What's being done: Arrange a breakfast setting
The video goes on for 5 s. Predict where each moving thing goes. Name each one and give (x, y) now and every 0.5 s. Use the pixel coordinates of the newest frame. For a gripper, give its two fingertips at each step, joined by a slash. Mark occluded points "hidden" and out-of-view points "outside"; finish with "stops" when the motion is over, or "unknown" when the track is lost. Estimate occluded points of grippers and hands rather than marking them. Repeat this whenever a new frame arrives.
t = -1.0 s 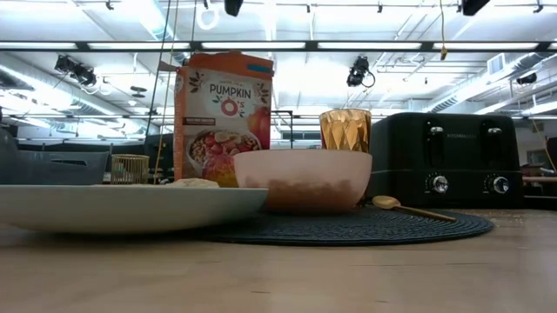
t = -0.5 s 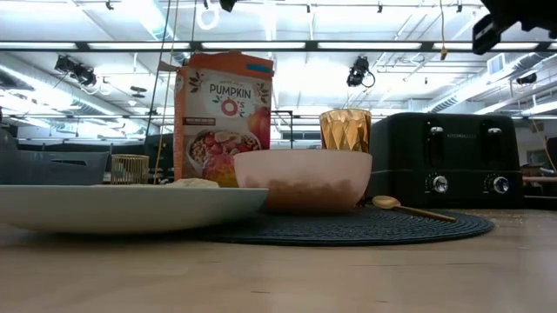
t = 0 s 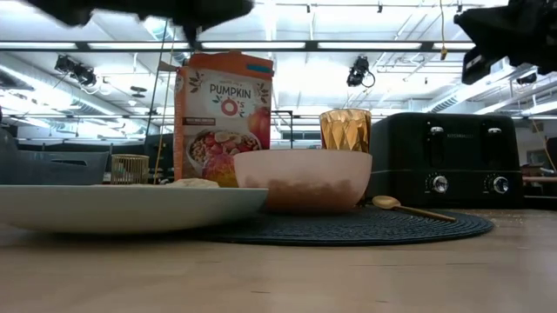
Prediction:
robot's left gripper: (254, 3)/outside (182, 51)/(181, 48) (152, 55)/(150, 52) (128, 58)/(124, 55) stops
robot's right gripper: (462, 16)/(458, 20) (449, 26)/(446, 29) (448, 28)/(445, 32) (440, 78)/(437, 80) (430, 96)/(428, 98) stops

